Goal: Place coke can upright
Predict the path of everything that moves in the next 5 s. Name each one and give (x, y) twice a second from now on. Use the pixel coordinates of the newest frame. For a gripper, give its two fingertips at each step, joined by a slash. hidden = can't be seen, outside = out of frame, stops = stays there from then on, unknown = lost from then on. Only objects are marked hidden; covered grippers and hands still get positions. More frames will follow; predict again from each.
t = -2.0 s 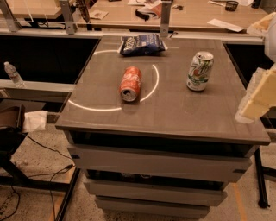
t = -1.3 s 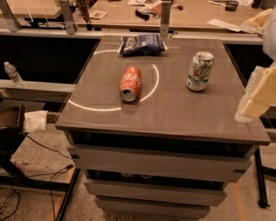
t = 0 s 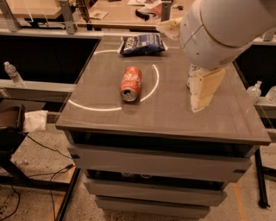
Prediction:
robot gripper: (157, 27)/(196, 110) (157, 19)/(198, 107) (149, 14)/(195, 96) (142, 13)/(193, 83) (145, 19)/(192, 76) (132, 30)/(183, 74) (120, 33)/(172, 70) (112, 42)/(165, 72) (108, 51)/(161, 75) (104, 60)/(159, 77) (101, 69)/(156, 79)

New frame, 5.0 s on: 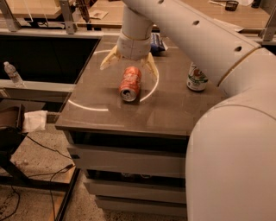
red coke can: (131, 84) (131, 84) (131, 84) (130, 85) (129, 78) (134, 61) (143, 44) (147, 30) (147, 28) (141, 38) (139, 40)
robot gripper: (101, 69)/(156, 79) (105, 76)/(152, 84) (118, 85)/(144, 88) (118, 86)/(142, 90) (116, 78)/(141, 84) (122, 61)/(145, 71) (131, 40)/(152, 56) (137, 25)/(150, 45) (139, 24)/(144, 44) (135, 32)/(135, 51) (133, 35)/(132, 53)

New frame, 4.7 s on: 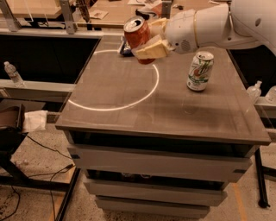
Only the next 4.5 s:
red coke can: (140, 40) (138, 40) (138, 49) (138, 61) (138, 71) (138, 79) (137, 86) (136, 91) (135, 94) (133, 96)
robot gripper: (134, 35)/(133, 53) (132, 35)/(132, 53) (132, 43)/(130, 60) (132, 55)/(130, 70) (132, 65)/(129, 79) (132, 73)/(128, 87) (131, 80)/(128, 94) (130, 85)/(127, 98) (129, 87)/(125, 101) (128, 88)/(123, 105)

